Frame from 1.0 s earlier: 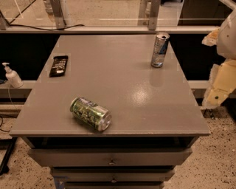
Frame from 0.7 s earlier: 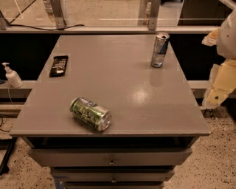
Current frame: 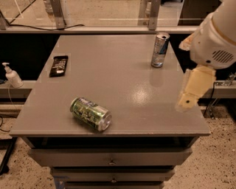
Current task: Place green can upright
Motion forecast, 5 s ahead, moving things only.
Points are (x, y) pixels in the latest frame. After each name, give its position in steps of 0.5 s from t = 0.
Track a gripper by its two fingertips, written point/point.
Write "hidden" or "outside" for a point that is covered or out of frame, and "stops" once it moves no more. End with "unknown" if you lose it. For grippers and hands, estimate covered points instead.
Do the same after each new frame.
green can: (91, 114) (91, 114) (91, 114) (91, 114) (91, 114) (91, 114) (91, 114) (91, 114) (91, 114) (92, 109) (97, 96)
robot gripper: (180, 109)/(181, 47) (149, 113)/(157, 54) (132, 114)/(147, 58) (114, 114)/(132, 62) (91, 117)/(114, 68) (71, 121)/(99, 77) (66, 128)/(97, 85) (67, 130)/(97, 93) (74, 126)/(93, 104) (77, 120)/(94, 98) (82, 104)/(98, 85)

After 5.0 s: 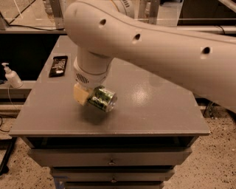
green can: (97, 96) (95, 84) (93, 74) (89, 71) (88, 70) (88, 72) (88, 78) (90, 81) (91, 85) (93, 87) (94, 88)
robot gripper: (82, 104)/(98, 85) (78, 88)/(92, 70) (74, 75)/(89, 58) (71, 70)/(84, 52) (70, 68)/(84, 51) (71, 70)/(85, 53) (72, 74)/(86, 58) (75, 78)/(88, 63) (77, 82)/(91, 67) (79, 84)/(93, 69) (80, 85)/(94, 69)

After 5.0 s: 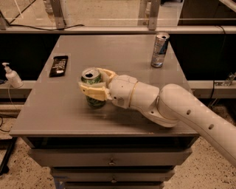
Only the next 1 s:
robot gripper: (80, 85)/(94, 69) (79, 91)/(100, 68) (79, 104)/(110, 64)

